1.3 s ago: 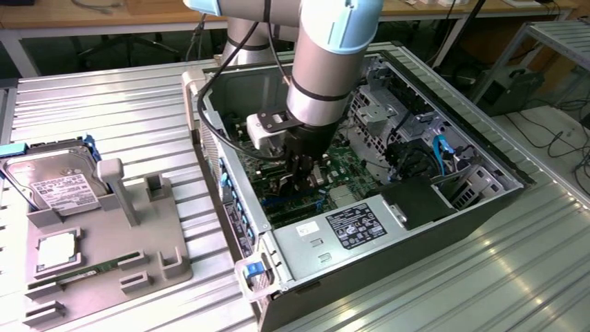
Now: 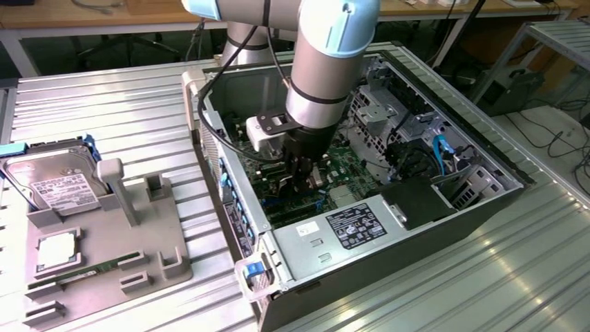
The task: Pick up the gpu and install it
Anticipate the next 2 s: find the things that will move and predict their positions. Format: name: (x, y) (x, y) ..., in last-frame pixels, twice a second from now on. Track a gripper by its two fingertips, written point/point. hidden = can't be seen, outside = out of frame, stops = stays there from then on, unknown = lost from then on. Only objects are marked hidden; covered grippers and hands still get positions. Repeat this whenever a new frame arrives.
gripper: (290, 187)/(295, 195) (290, 188)/(294, 195) (290, 187)/(295, 195) (290, 180)/(297, 194) (292, 171)/(300, 185)

